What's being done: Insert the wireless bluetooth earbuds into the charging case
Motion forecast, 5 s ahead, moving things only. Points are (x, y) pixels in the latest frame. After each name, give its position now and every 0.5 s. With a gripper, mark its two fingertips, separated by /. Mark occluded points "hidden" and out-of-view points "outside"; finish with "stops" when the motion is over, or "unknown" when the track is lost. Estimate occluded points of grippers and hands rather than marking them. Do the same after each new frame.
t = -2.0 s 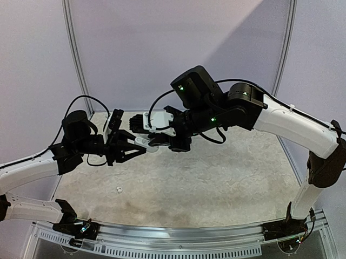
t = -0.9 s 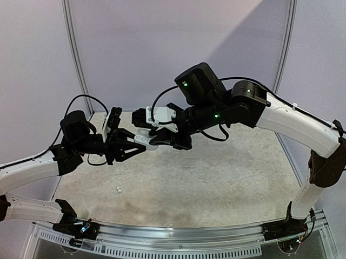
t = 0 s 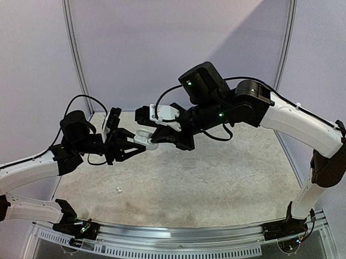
white charging case: (146, 140) (146, 138) (146, 139) (149, 142) (152, 145) (152, 146) (152, 146) (151, 146) (151, 146) (151, 145) (151, 142)
white earbud: (150, 140) (150, 138) (151, 137) (155, 138) (159, 139) (157, 142) (155, 145) (154, 147) (155, 146) (156, 145) (156, 144)
robot's left gripper: (146, 142)/(145, 148) (146, 141)/(145, 147) (146, 142)/(145, 148) (147, 141)/(146, 148) (151, 147)/(151, 153) (151, 145)/(151, 152) (151, 147)/(150, 153) (152, 148)/(151, 154) (152, 147)/(151, 153) stops
robot's right gripper: (153, 140)/(153, 139) (154, 138)/(154, 136) (155, 136)/(155, 135) (159, 136)/(159, 135) (161, 139)/(161, 138) (158, 146)/(158, 144) (157, 148)/(157, 146) (157, 148)/(157, 146) (157, 148)/(157, 144) (158, 151)/(157, 143) (157, 153)/(156, 139)

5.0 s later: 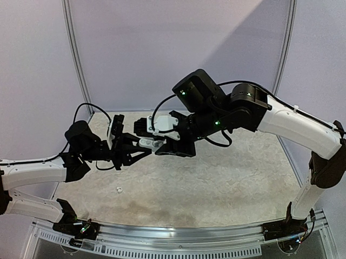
robot's right gripper: (157, 153)/(156, 139) (156, 148)/(156, 134) (157, 139)/(157, 132) (157, 143)/(157, 133) (158, 141)/(158, 130) (159, 135)/(159, 132) (159, 136)/(160, 131) (158, 138)/(159, 135) (159, 141)/(159, 139) (158, 143)/(159, 140) (160, 146)/(160, 143)

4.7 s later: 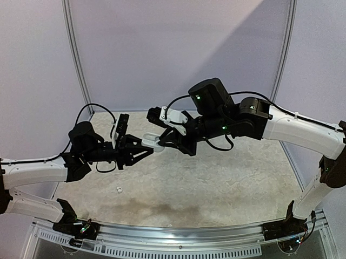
white earbud: (157, 142) (157, 145) (157, 147) (157, 148) (157, 147) (159, 145) (158, 140) (157, 138) (157, 139) (148, 139) (144, 142)
robot's left gripper: (152, 144)/(152, 149) (152, 147)/(152, 153) (153, 150)/(153, 155) (153, 150)/(153, 156) (153, 150)/(153, 156) (152, 147)/(152, 153) stops
robot's right gripper: (159, 145)/(160, 141) (160, 146)/(160, 145) (159, 153)/(160, 148) (159, 153)/(159, 148) (158, 152)/(158, 149) (162, 147)/(162, 146) (160, 142)/(160, 141) (160, 140)/(160, 139) (160, 141)/(160, 140) (151, 138)/(151, 137) (146, 144)/(147, 142)

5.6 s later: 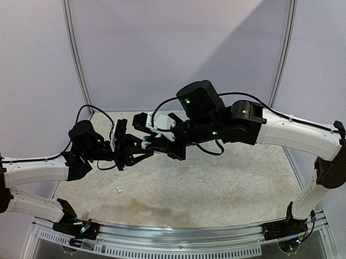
white charging case: (153, 144) (151, 141) (143, 134) (112, 110) (106, 113) (108, 116) (109, 117) (110, 118) (113, 120) (117, 122) (118, 122)
white earbud: (145, 144) (145, 141) (138, 133) (108, 109) (102, 112) (103, 115) (104, 117) (105, 117) (108, 120) (112, 122) (113, 122)
white earbud: (119, 189) (119, 189) (119, 189) (119, 189) hidden hidden hidden hidden hidden (142, 188) hidden
robot's left gripper: (153, 146)/(153, 152) (151, 143)/(151, 149) (144, 138)/(146, 141) (109, 114)/(112, 115) (106, 118)/(109, 119) (107, 121)/(110, 122) (108, 122)/(111, 123) (108, 121)/(111, 122) (109, 121)/(112, 122) (116, 126)/(118, 128) (117, 126)/(119, 129)
robot's right gripper: (147, 149)/(148, 142) (145, 145)/(147, 131) (147, 105)/(156, 91) (128, 141)/(144, 129) (115, 190)/(125, 176) (114, 194)/(120, 185) (120, 191)/(123, 186) (148, 197)/(150, 192) (155, 194)/(158, 188) (141, 185)/(145, 180) (138, 188)/(142, 182)

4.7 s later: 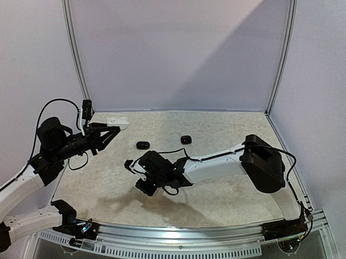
white charging case: (118, 122) (118, 122) (118, 123) (120, 127) (122, 130) (122, 131) (124, 133) (132, 135) (134, 153) (136, 170) (136, 172)
white earbud: (113, 122) (113, 122) (113, 123) (115, 127) (117, 130) (117, 131) (118, 133) (127, 135) (128, 152) (129, 169) (129, 171)
white earbud: hidden hidden (142, 188) hidden hidden hidden hidden hidden hidden hidden (196, 189)
robot's left gripper: (117, 126)/(119, 128) (117, 126)/(119, 128) (117, 126)/(119, 129) (118, 128)/(119, 130) (121, 134)/(122, 138) (121, 134)/(122, 138) (123, 136)/(123, 140) (131, 138)/(132, 142) (135, 152)/(134, 158) (135, 171)/(132, 177) (135, 173)/(132, 180)
robot's right gripper: (137, 186)/(141, 181) (139, 187)/(143, 180) (140, 180)/(144, 175) (140, 184)/(144, 179) (137, 192)/(143, 183) (140, 188)/(143, 183) (169, 184)/(173, 180) (191, 187)/(197, 186) (191, 188)/(201, 187) (190, 189)/(205, 185) (194, 175)/(203, 173)

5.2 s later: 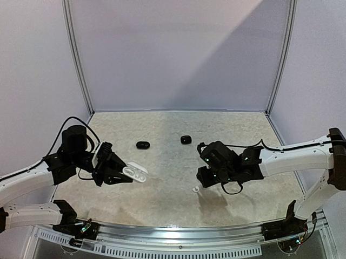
robot's right gripper: (197, 177)/(204, 175) (198, 189)/(202, 181) (203, 194)/(201, 184) (197, 187)/(198, 179) (186, 173)/(196, 171) (193, 184)/(201, 183) (190, 189)/(194, 188) (173, 212)/(177, 207) (171, 221)/(175, 207) (160, 211)/(162, 207) (169, 217)/(170, 215)

